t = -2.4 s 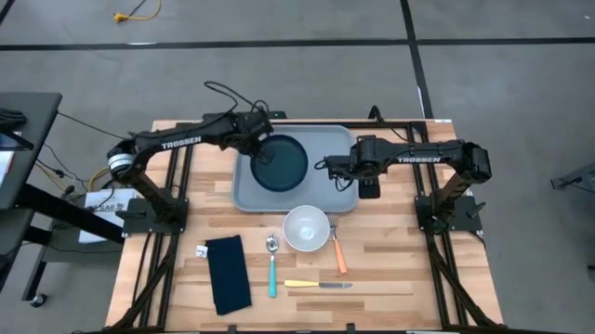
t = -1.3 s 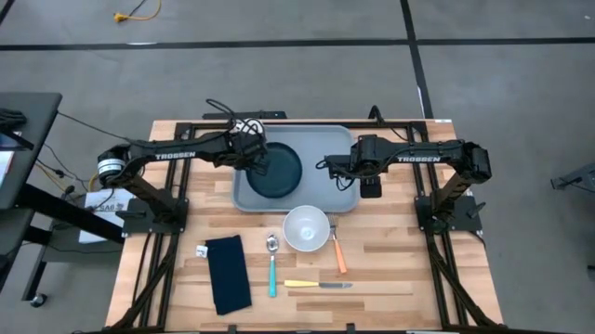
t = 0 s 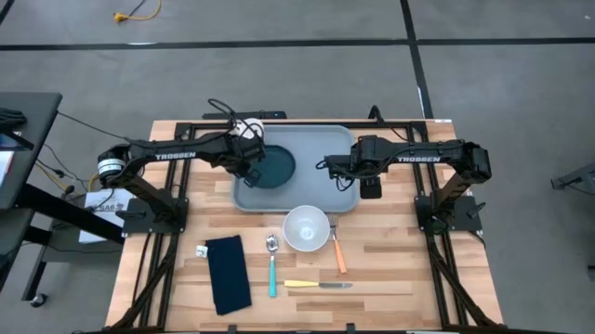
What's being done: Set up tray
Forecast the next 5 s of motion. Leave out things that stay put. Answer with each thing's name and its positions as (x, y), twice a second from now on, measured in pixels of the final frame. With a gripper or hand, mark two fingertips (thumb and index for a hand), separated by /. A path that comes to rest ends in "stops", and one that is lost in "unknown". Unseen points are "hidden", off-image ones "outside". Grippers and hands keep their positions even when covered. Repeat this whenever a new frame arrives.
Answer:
robot's left gripper: (240, 167)/(242, 168) (249, 173)/(249, 174) (254, 173)/(254, 173) (262, 171)/(262, 172) (264, 171)/(264, 172) (262, 157)/(262, 157) (250, 159)/(250, 159) (251, 186)/(251, 187) (251, 200)/(251, 200) (256, 202)/(256, 203) (258, 210)/(256, 215)
robot's right gripper: (370, 176)/(369, 160) (370, 178)/(369, 162) (370, 179)/(369, 163) (370, 179)/(369, 163) (369, 179)/(369, 163) (369, 184)/(368, 169) (368, 205)/(367, 191) (343, 206)/(345, 192) (328, 202)/(328, 187) (319, 205)/(319, 190) (317, 215)/(316, 200)

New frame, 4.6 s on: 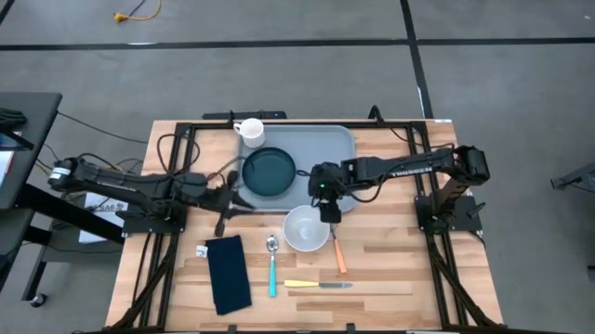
white bowl: (306, 228) (306, 228) (306, 228) (306, 228) (301, 215) (296, 198) (283, 168) (270, 165) stops
robot's right gripper: (317, 208)/(317, 192) (318, 216)/(317, 201) (314, 217)/(313, 202) (312, 215)/(312, 201) (314, 213)/(314, 213) (301, 191)/(301, 191) (289, 147)/(289, 147) (275, 150)/(275, 150) (278, 153)/(278, 153) stops

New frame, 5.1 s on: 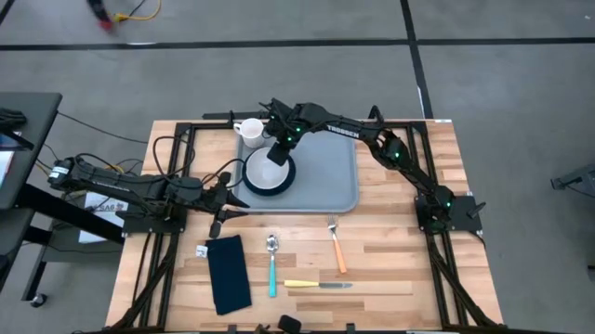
hand on the right: outside outside outside (423, 12)/(420, 22) (551, 130)/(545, 143) outside outside outside outside outside outside
robot's left gripper: (250, 208)/(249, 214) (250, 208)/(249, 214) (250, 208)/(249, 214) (250, 208)/(249, 214) (250, 208)/(249, 214) (249, 206)/(248, 211) (251, 206)/(251, 212) (264, 223)/(264, 228) (256, 257)/(257, 262) (239, 283)/(241, 287) (236, 291)/(237, 296)
robot's right gripper: (275, 156)/(277, 153) (274, 155)/(276, 153) (274, 155)/(276, 153) (276, 151)/(279, 145) (281, 143)/(285, 135) (314, 153)/(317, 146) (331, 176)/(334, 169) (342, 192)/(343, 185) (343, 201)/(344, 194) (342, 206)/(342, 199) (340, 201)/(340, 193)

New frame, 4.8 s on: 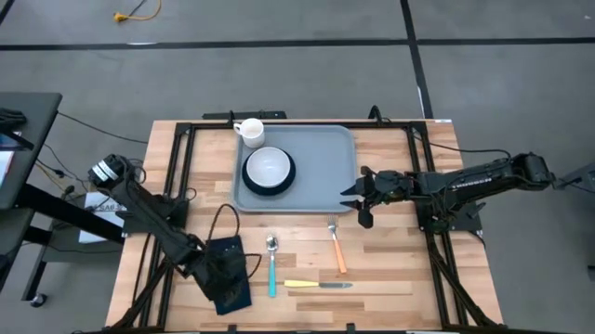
navy cloth napkin: (229, 274) (229, 274) (229, 274) (229, 274) (230, 258) (230, 244) (229, 240) (227, 235) stops
robot's left gripper: (241, 282)/(243, 287) (236, 299)/(237, 304) (241, 307)/(243, 313) (238, 305)/(240, 311) (235, 301)/(236, 307) (228, 255)/(230, 260) (226, 250)/(227, 255) (229, 260)/(229, 260) (232, 262)/(232, 262) (232, 261)/(234, 269) (231, 260)/(233, 269)

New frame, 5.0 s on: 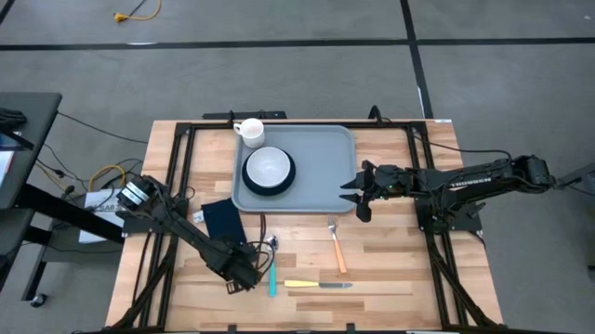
navy cloth napkin: (226, 233) (230, 239) (231, 235) (236, 236) (240, 234) (243, 231) (245, 230) (248, 228) (258, 220) (277, 199) (314, 197)
robot's left gripper: (231, 260)/(233, 269) (235, 268)/(235, 268) (234, 243)/(234, 243) (238, 231)/(238, 231) (243, 221)/(243, 221) (244, 220)/(244, 220) (245, 220)/(245, 220) (245, 221)/(245, 221) (243, 213)/(245, 222) (248, 193)/(253, 203) (244, 193)/(250, 202)
robot's right gripper: (339, 196)/(340, 189) (340, 197)/(340, 189) (337, 198)/(337, 190) (324, 205)/(322, 196) (293, 213)/(290, 205) (273, 226)/(269, 217) (262, 232)/(259, 222) (259, 217)/(259, 213) (262, 212)/(262, 212) (280, 194)/(280, 194) (316, 183)/(316, 183)

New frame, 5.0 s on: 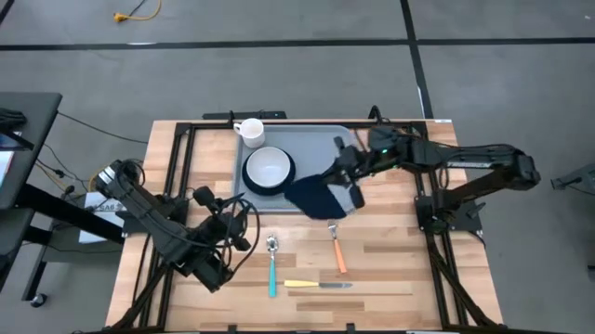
navy cloth napkin: (314, 197) (322, 173) (321, 196) (316, 225) (316, 211) (316, 198) (317, 189) (318, 179) (318, 176) stops
robot's left gripper: (244, 193)/(250, 202) (275, 225)/(276, 236) (275, 193)/(274, 204) (262, 198)/(261, 208) stops
robot's right gripper: (316, 183)/(316, 183) (324, 164)/(324, 164) (323, 186)/(323, 186) (321, 210)/(321, 210) (318, 194)/(318, 194) (324, 169)/(324, 169) (323, 156)/(323, 156) (323, 153)/(323, 153) (327, 149)/(327, 149) stops

